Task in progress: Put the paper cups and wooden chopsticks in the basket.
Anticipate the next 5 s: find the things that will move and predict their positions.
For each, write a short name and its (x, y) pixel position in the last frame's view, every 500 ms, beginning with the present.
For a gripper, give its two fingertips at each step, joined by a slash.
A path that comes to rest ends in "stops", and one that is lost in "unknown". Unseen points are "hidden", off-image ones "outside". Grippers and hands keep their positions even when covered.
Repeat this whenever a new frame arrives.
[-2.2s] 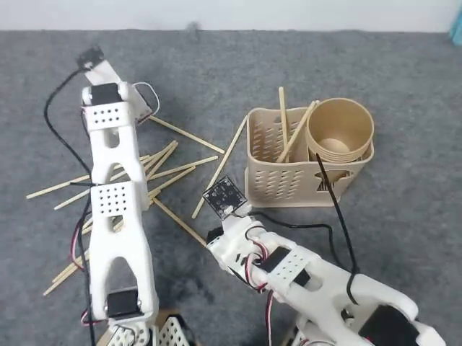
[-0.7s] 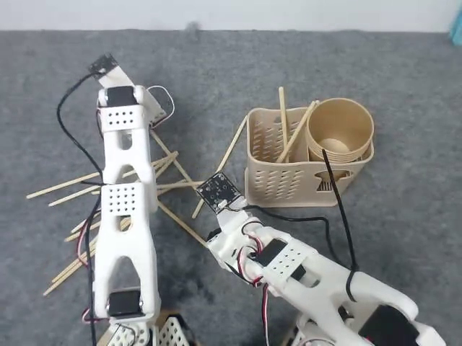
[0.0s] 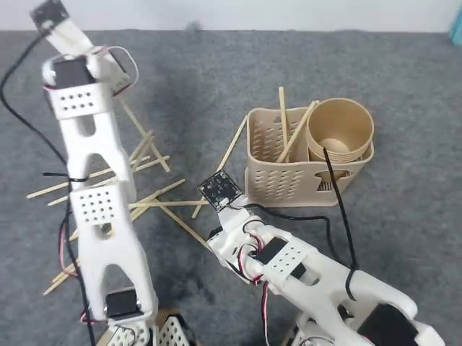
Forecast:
wooden chopstick: (135, 124) (131, 154) (130, 158) (129, 158) (132, 127) (164, 61) (233, 64) (258, 85) (263, 113) (271, 128) (271, 128)
wooden chopstick: (111, 185) (105, 211) (123, 228) (136, 242) stops
wooden chopstick: (120, 190) (115, 221) (131, 252) (144, 276) stops
left gripper: (108, 90)/(112, 87) (101, 114)/(105, 111) (101, 120)/(105, 117) (101, 119)/(105, 116) (104, 81)/(110, 79) (138, 33)/(149, 30) (215, 23)/(225, 24) (253, 48)/(260, 50) (236, 69)/(251, 72) (159, 76)/(185, 77) (89, 96)/(114, 95)

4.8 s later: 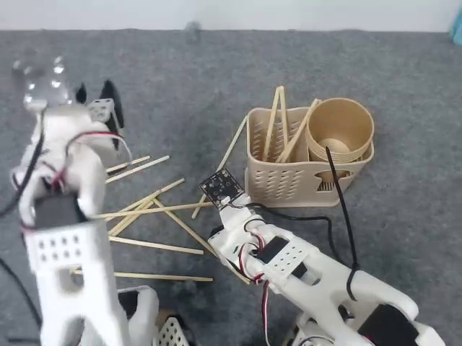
wooden chopstick: (88, 177) (88, 177) (88, 177) (88, 177) (88, 177) (93, 185) (99, 196) (88, 177) hidden hidden (225, 69)
wooden chopstick: (108, 181) (108, 181) (108, 181) (108, 181) (108, 179) (111, 185) (114, 194) stops
left gripper: (82, 83)/(108, 79) (99, 115)/(121, 119) (116, 146)/(135, 159) (125, 155)/(141, 171) (129, 157)/(139, 169) (132, 159)/(138, 167) (134, 161)/(138, 164) (115, 134)/(120, 136) (126, 105)/(132, 105) (154, 47)/(164, 48) (204, 26)/(214, 27)

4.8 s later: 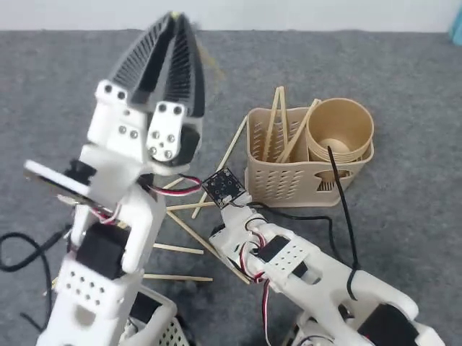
wooden chopstick: (200, 48) (263, 101) (262, 125) (263, 131) (267, 127) stops
wooden chopstick: (114, 194) (114, 194) (114, 194) (114, 194) (114, 194) (114, 194) (114, 194) (117, 195) (119, 196) (122, 197) (119, 174)
wooden chopstick: (149, 210) (149, 210) (149, 210) (149, 210) (149, 210) (149, 210) (149, 210) (149, 212) (150, 214) (151, 216) (151, 221)
wooden chopstick: (125, 211) (125, 211) (125, 211) (125, 211) (125, 211) (125, 211) (125, 211) (128, 214) (132, 216) (135, 219) (135, 219)
wooden chopstick: (99, 248) (99, 248) (99, 248) (99, 248) (99, 248) (99, 248) (99, 248) (102, 252) (104, 256) (107, 259) (107, 259)
wooden chopstick: (106, 236) (106, 236) (106, 236) (106, 236) (106, 236) (106, 236) (106, 236) (109, 239) (111, 242) (114, 244) (114, 244)
left gripper: (171, 12)/(183, 14) (253, 46)/(262, 48) (259, 84)/(266, 86) (222, 90)/(239, 91) (159, 74)/(193, 74) (122, 117)/(151, 118) (128, 157)/(150, 164) (132, 155)/(148, 160) (135, 152)/(145, 156) (138, 150)/(142, 152) (129, 128)/(134, 129)

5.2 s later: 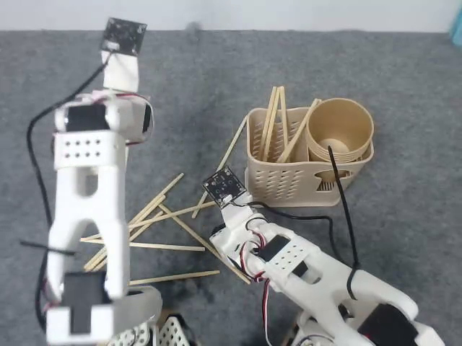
wooden chopstick: (120, 169) (128, 124) (206, 76) (244, 107) (257, 130) (267, 126) (269, 124) (269, 124) (269, 124) (269, 124) (269, 120)
left gripper: (127, 124)/(132, 125) (126, 71)/(136, 69) (171, 28)/(184, 27) (223, 61)/(233, 61) (244, 94)/(252, 94) (248, 94)/(273, 101) (143, 121)/(171, 117) (65, 153)/(91, 139) (71, 179)/(94, 165) (75, 185)/(98, 171) (79, 185)/(103, 172)
right gripper: (238, 233)/(222, 249) (238, 233)/(222, 249) (238, 233)/(222, 249) (238, 233)/(222, 249) (238, 233)/(222, 249) (238, 233)/(222, 249) (238, 233)/(222, 249) (239, 232)/(222, 247) (240, 231)/(222, 244) (230, 187)/(208, 196) (222, 156)/(202, 159)

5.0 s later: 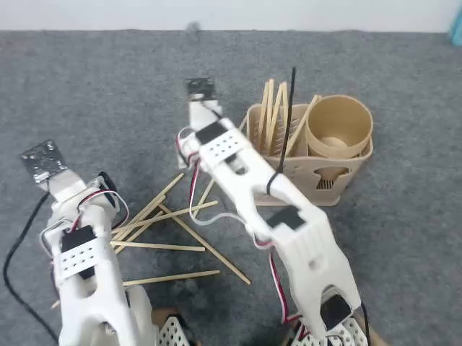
wooden chopstick: (274, 124) (274, 118) (274, 117) (274, 118) (274, 118) (292, 116) (315, 114) (337, 112) stops
wooden chopstick: (262, 123) (263, 116) (263, 115) hidden hidden hidden hidden hidden hidden (327, 109) (326, 109)
wooden chopstick: (269, 120) (270, 113) (271, 112) hidden hidden hidden hidden hidden hidden (333, 107) (331, 107)
beige plastic basket: (305, 154) (304, 151) (303, 150) (303, 151) (303, 151) (320, 150) (340, 149) (361, 148) stops
stack of brown paper cups: (339, 128) (338, 127) (337, 127) (337, 128) (337, 128) (355, 127) (377, 127) (400, 126) stops
right gripper: (222, 156)/(202, 159) (222, 156)/(203, 158) (206, 157)/(186, 160) (243, 142)/(221, 148) (270, 137)/(248, 142) (289, 135)/(268, 139) (307, 132)/(287, 136) (325, 130)/(306, 133) (335, 137)/(311, 140) (278, 143)/(253, 145) (248, 143)/(227, 143)

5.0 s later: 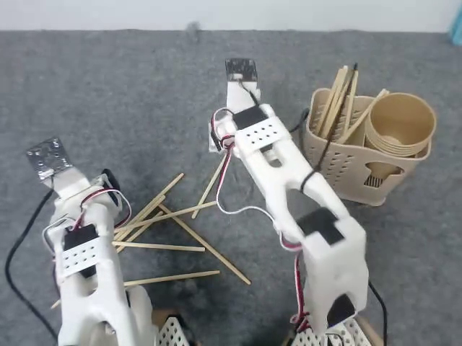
wooden chopstick: (336, 112) (336, 112) (336, 112) (337, 112) (347, 115) (337, 119) (332, 121) stops
wooden chopstick: (326, 109) (326, 109) (326, 109) (328, 109) (337, 112) (328, 118) (323, 120) stops
wooden chopstick: (331, 107) (331, 107) (331, 107) (333, 107) (342, 110) (333, 115) (328, 118) stops
wooden chopstick: (220, 167) (220, 167) (220, 167) (226, 176) (238, 190) (234, 206) (232, 221) (237, 232) (246, 235) (249, 235) (250, 234)
stack of brown paper cups: (400, 126) (400, 126) (400, 126) (401, 127) (414, 132) (406, 131) (400, 131) stops
right gripper: (248, 143)/(227, 143) (247, 140)/(227, 140) (244, 140)/(230, 140) (239, 142)/(232, 142) (241, 148)/(237, 148) (231, 167)/(227, 167) (227, 183)/(222, 184) (230, 191)/(224, 193) (238, 188)/(226, 191) (245, 183)/(229, 187) (243, 177)/(233, 180)

